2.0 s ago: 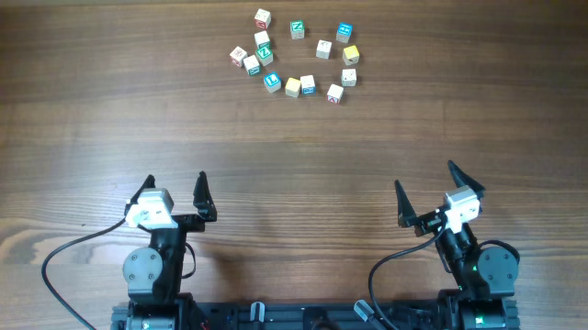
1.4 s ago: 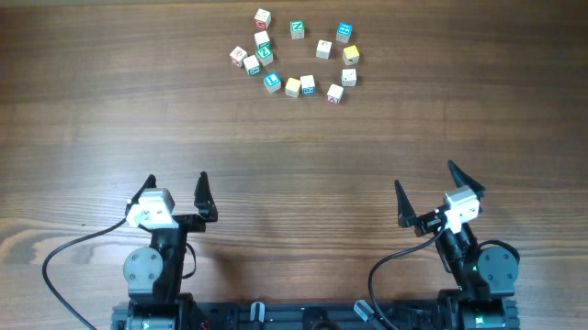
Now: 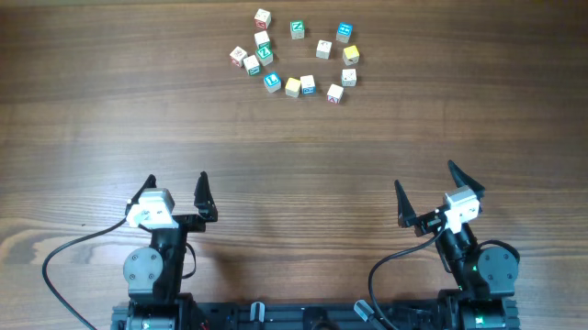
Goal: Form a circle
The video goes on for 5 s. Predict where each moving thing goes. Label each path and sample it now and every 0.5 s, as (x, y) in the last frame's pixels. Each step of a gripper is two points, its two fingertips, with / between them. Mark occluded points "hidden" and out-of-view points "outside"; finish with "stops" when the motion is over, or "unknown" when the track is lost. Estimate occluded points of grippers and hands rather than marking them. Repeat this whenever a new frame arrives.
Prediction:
robot's left gripper: (154, 176)/(202, 173) (154, 176)/(202, 173) (154, 176)/(202, 173) (148, 168)/(201, 171) (96, 89)/(159, 90) outside (246, 11)/(246, 11) (246, 38)/(263, 39) (237, 39)/(277, 42) (250, 45)/(281, 48) (251, 40)/(283, 42)

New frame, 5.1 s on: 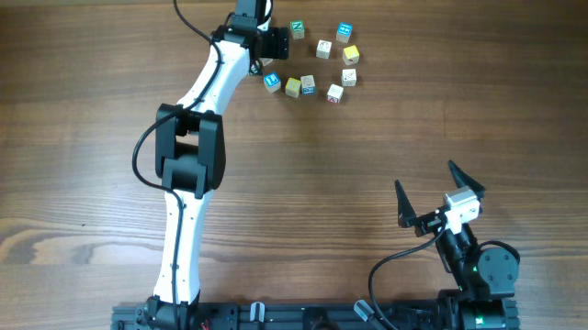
robot's left gripper: (248, 38)/(284, 41) (248, 35)/(285, 39) (260, 31)/(274, 32) (263, 31)/(272, 32) outside (223, 52)/(235, 53) (262, 136)/(272, 137) (252, 153)/(285, 155) (265, 167)/(306, 169) (277, 166)/(291, 165) (281, 154)/(291, 154)

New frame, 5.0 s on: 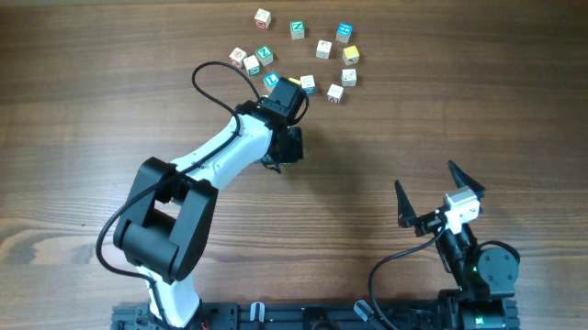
robot's left gripper: (281, 154)/(291, 154) (271, 151)/(280, 147) (257, 151)/(273, 141) (259, 152)/(272, 144) (261, 151)/(271, 144) (240, 144)/(277, 124) outside (246, 34)/(255, 31) (245, 60)/(258, 55) (245, 70)/(261, 65) (245, 67)/(259, 62)

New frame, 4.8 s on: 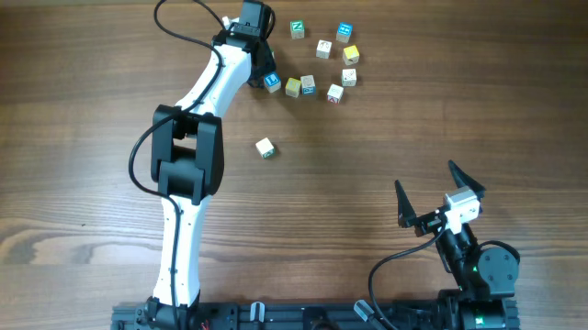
white block with green side: hidden hidden hidden (213, 122) (226, 165) (258, 190) hidden hidden hidden hidden hidden
robot's left gripper: (244, 69)/(262, 63) (246, 69)/(256, 66) (233, 63)/(241, 60) (211, 105)/(221, 102) (222, 167)/(231, 166) (259, 192)/(268, 193) (255, 194)/(275, 196) (260, 185)/(272, 186) (261, 176)/(274, 177) (263, 172)/(276, 174) (259, 171)/(278, 175)

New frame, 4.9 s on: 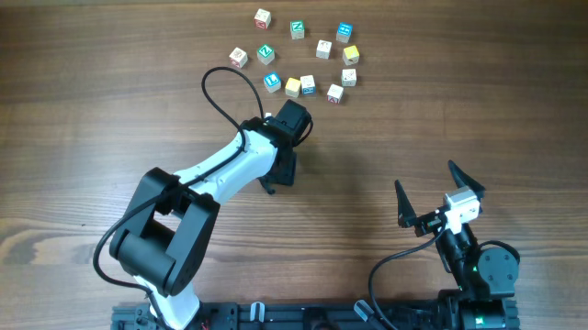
robot's left gripper: (255, 171)/(281, 175) (260, 171)/(276, 174) (262, 170)/(275, 172) (261, 169)/(277, 172) (252, 173)/(280, 178) (224, 96)/(242, 92) (227, 105)/(227, 105) (244, 127)/(244, 127) (255, 134)/(255, 134) (254, 138)/(254, 138) (254, 141)/(254, 141)

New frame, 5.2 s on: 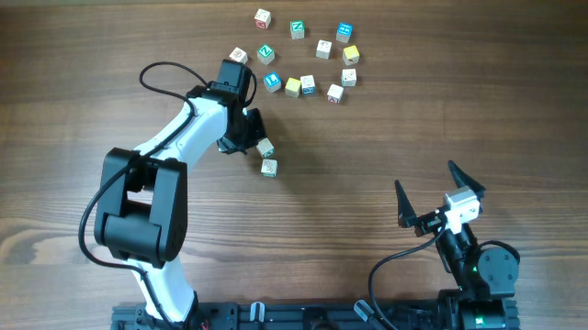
robot's left gripper: (253, 142)/(253, 142) (253, 144)/(253, 144) (227, 140)/(227, 140) (184, 153)/(218, 131) stops
robot's right gripper: (397, 181)/(446, 162) (397, 181)/(446, 162) (397, 181)/(446, 162) (398, 181)/(446, 161) (397, 174)/(444, 152) (399, 34)/(445, 39) (337, 6)/(373, 24) (281, 70)/(299, 73) (281, 78)/(303, 82) (283, 80)/(300, 84) (285, 85)/(299, 87)

